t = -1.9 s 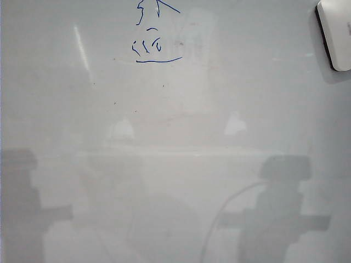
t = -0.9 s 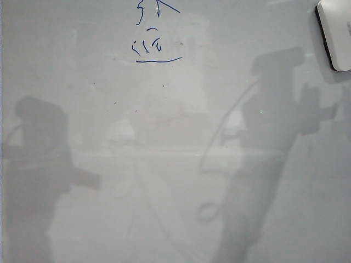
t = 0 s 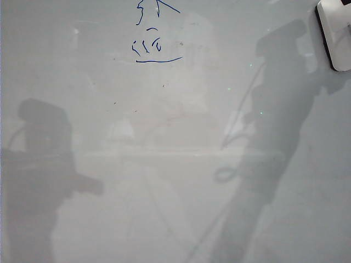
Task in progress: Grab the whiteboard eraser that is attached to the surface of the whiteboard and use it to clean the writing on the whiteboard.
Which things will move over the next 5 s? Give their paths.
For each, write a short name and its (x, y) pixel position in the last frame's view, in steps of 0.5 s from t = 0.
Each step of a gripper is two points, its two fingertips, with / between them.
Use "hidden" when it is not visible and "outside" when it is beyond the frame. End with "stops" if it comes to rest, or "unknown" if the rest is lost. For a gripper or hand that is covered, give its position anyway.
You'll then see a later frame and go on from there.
white whiteboard eraser: (340, 33) (340, 33) (340, 33) (340, 33) (340, 33) (340, 33) (312, 23) (239, 5) (184, 0) (143, 12) (139, 67)
robot's right gripper: outside outside (350, 24)/outside (348, 39)/outside (343, 34)/outside (340, 25)/outside (326, 17)/outside outside outside (138, 5)/outside (126, 92)/(137, 69)

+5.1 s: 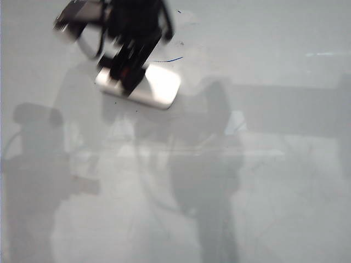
white whiteboard eraser: (138, 84) (192, 15) (189, 21) (154, 58) (142, 91) (158, 47) (154, 46) (167, 59) (231, 19) (275, 5) (348, 4)
robot's right gripper: (132, 83)/(142, 60) outside (182, 10)/outside (146, 56)/(162, 35) (131, 96)/(146, 74) (154, 28)/(171, 4) (140, 44)/(156, 20) (125, 77)/(139, 50) outside outside outside

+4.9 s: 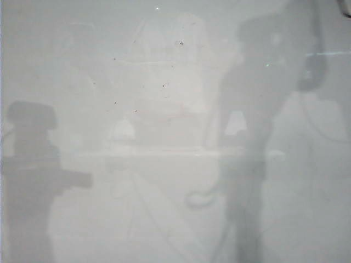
white whiteboard eraser: (348, 4) hidden (347, 33) stops
robot's right gripper: outside outside outside (345, 11)/outside outside outside outside outside outside stops

